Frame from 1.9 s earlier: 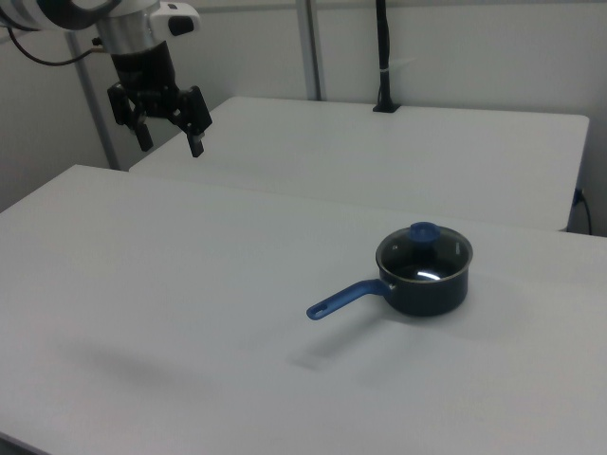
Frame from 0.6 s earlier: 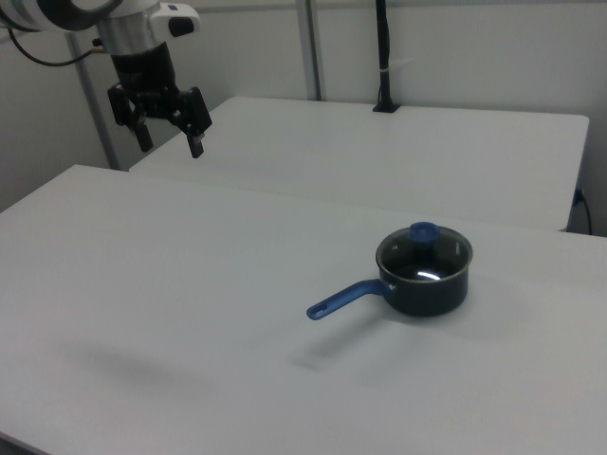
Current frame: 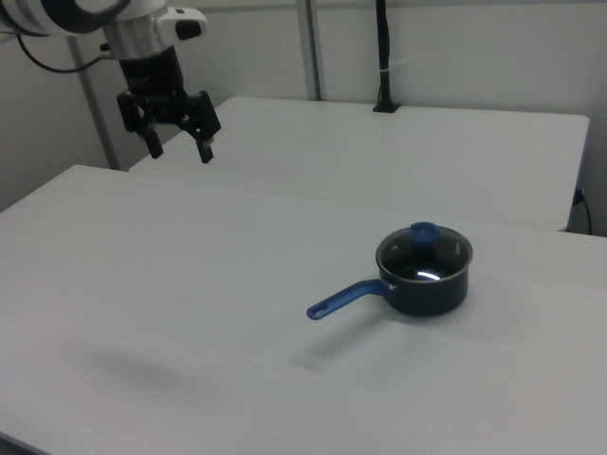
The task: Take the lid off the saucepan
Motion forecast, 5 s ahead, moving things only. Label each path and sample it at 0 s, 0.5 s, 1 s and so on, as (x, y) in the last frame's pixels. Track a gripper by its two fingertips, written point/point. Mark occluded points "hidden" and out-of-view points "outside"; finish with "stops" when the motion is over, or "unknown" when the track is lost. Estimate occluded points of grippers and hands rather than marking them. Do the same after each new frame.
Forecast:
gripper: (206, 159)/(161, 156) (280, 167)/(236, 163) (386, 192)/(351, 174) (413, 234)/(386, 210) (416, 242)/(395, 213) (432, 247)/(411, 216) (438, 245)/(421, 223) (441, 247)/(425, 229) (438, 243)/(426, 233) (437, 245)/(434, 243) (437, 244)/(437, 243)

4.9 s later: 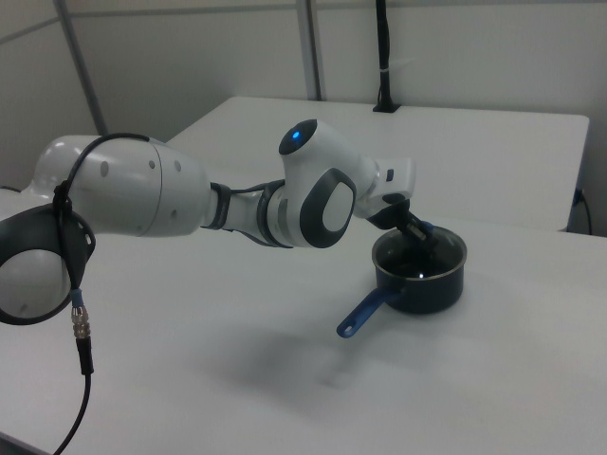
glass lid with blue knob: (419, 250) (417, 251) (415, 251) (412, 251) (411, 248) stops
gripper: (437, 245)/(435, 243) (438, 242)/(438, 242) (436, 241)/(436, 241) (431, 236)/(431, 236) (428, 232)/(428, 232) (425, 229)/(425, 229) (425, 233)/(422, 230) (425, 247)/(405, 220) (410, 248)/(394, 216) (410, 252)/(396, 223) (411, 246)/(400, 224)

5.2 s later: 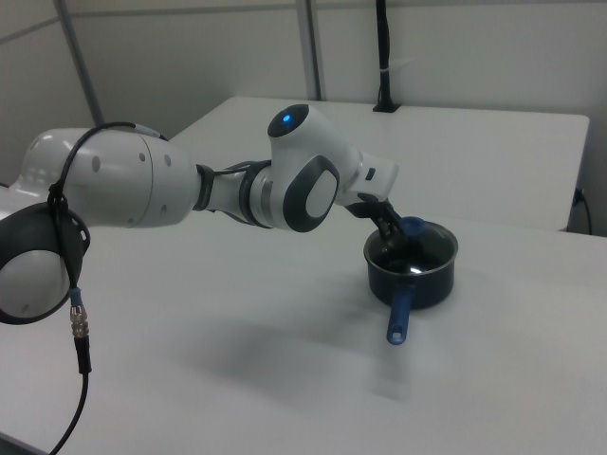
glass lid with blue knob: (411, 246) (415, 245) (419, 244) (422, 244) (422, 244) (422, 244) (423, 244) (424, 245) (423, 245) (412, 243) (348, 233)
gripper: (410, 245)/(400, 225) (412, 242)/(405, 228) (417, 244)/(401, 214) (426, 242)/(420, 202) (429, 246)/(427, 206) (431, 247)/(429, 211) (435, 239)/(432, 216) (435, 242)/(429, 214) (433, 244)/(427, 219) (434, 242)/(428, 220) (412, 207)/(405, 187)

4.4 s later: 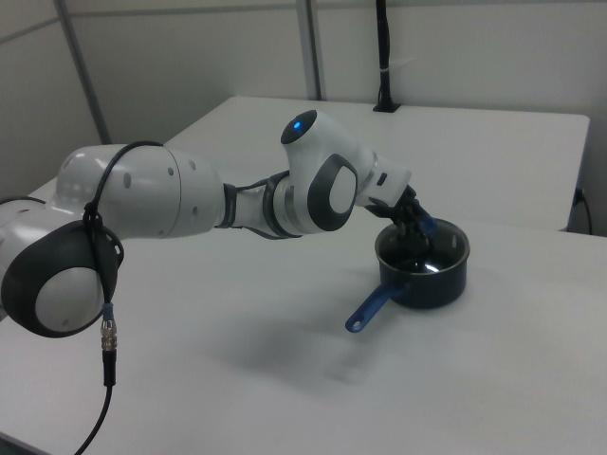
glass lid with blue knob: (422, 245) (358, 235) (295, 225) (248, 240) (225, 289) (203, 337) (198, 339) stops
gripper: (434, 243)/(428, 221) (423, 215)/(416, 194) (321, 188)/(312, 172) (254, 240)/(243, 228) (230, 310)/(217, 301) (220, 329)/(206, 321) (215, 336)/(203, 329) (223, 330)/(201, 316) (236, 210)/(217, 197) (232, 160)/(204, 149) (235, 151)/(195, 142)

